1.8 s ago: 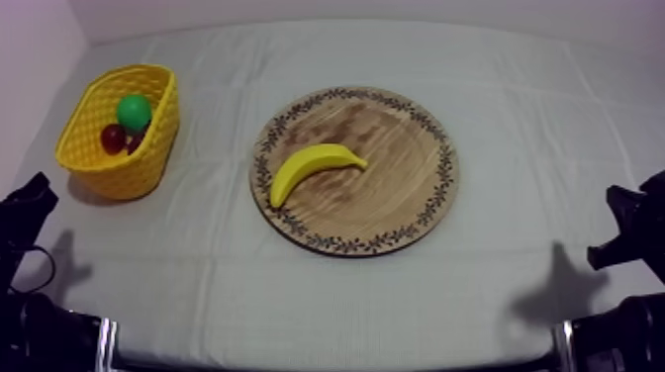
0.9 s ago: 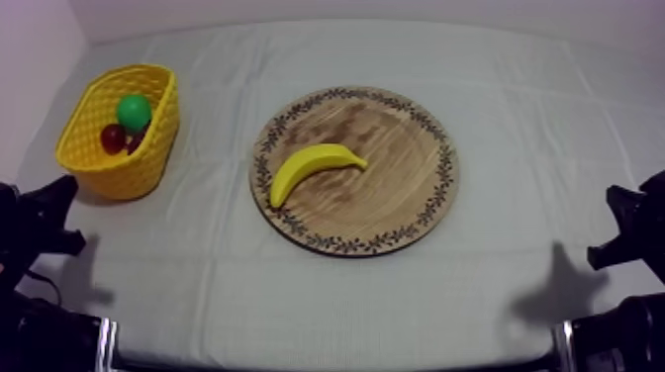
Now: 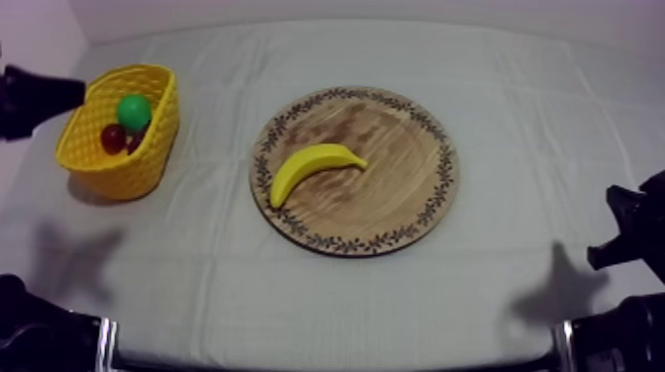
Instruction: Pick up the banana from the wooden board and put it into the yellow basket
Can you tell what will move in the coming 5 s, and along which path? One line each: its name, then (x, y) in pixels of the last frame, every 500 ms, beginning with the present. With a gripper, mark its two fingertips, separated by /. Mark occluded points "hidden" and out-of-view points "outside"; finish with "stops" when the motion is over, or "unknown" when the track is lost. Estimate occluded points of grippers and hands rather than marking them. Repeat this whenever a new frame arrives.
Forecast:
yellow banana: (310, 164) (310, 164) (310, 164) (310, 164) (310, 164) (310, 164) (310, 164) (309, 160) (307, 151) (285, 122) (257, 87)
robot's left gripper: (86, 101)/(86, 101) (207, 58)/(207, 58) (275, 76)/(278, 80) (264, 50)/(304, 86) (271, 79)/(318, 132) (281, 135)/(322, 183) (286, 147)/(323, 189) (292, 157)/(314, 178) (291, 155)/(307, 169) (299, 115)/(320, 128) (262, 93)/(287, 102)

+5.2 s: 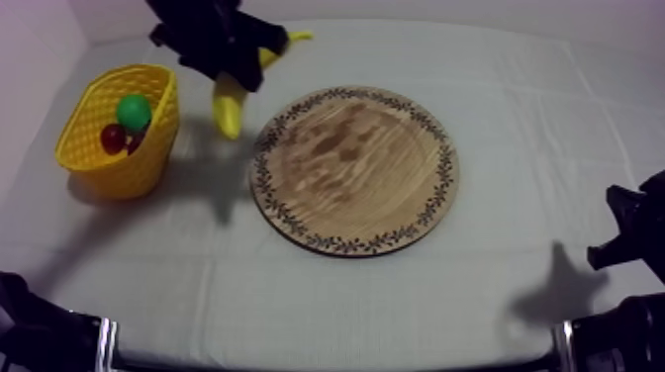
yellow banana: (246, 73) (133, 55) (79, 62) (105, 102) (129, 137) stops
robot's left gripper: (228, 82)/(252, 89) (122, 72)/(144, 71) (68, 79)/(87, 75) (95, 114)/(114, 111) (89, 121)/(133, 120) (80, 112)/(120, 108) (71, 108)/(93, 104) (54, 154)/(58, 153) (54, 189)/(54, 189) (50, 190)/(50, 190) (48, 178)/(48, 178)

